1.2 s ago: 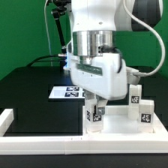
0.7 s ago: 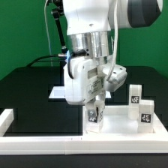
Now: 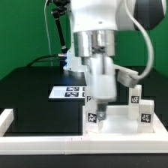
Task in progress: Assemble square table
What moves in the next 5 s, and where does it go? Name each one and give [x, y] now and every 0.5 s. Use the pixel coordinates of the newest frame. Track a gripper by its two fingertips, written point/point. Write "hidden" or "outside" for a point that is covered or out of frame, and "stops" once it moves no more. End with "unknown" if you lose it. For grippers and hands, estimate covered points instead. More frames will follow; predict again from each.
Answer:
gripper: [97, 110]/[101, 117] [86, 111]/[106, 117] [82, 113]/[110, 116] [87, 113]/[98, 116] [89, 112]/[92, 116] [94, 111]/[89, 115] [96, 111]/[90, 115] [93, 109]/[96, 118] [88, 110]/[107, 117] [88, 112]/[111, 118] [93, 114]/[101, 117]

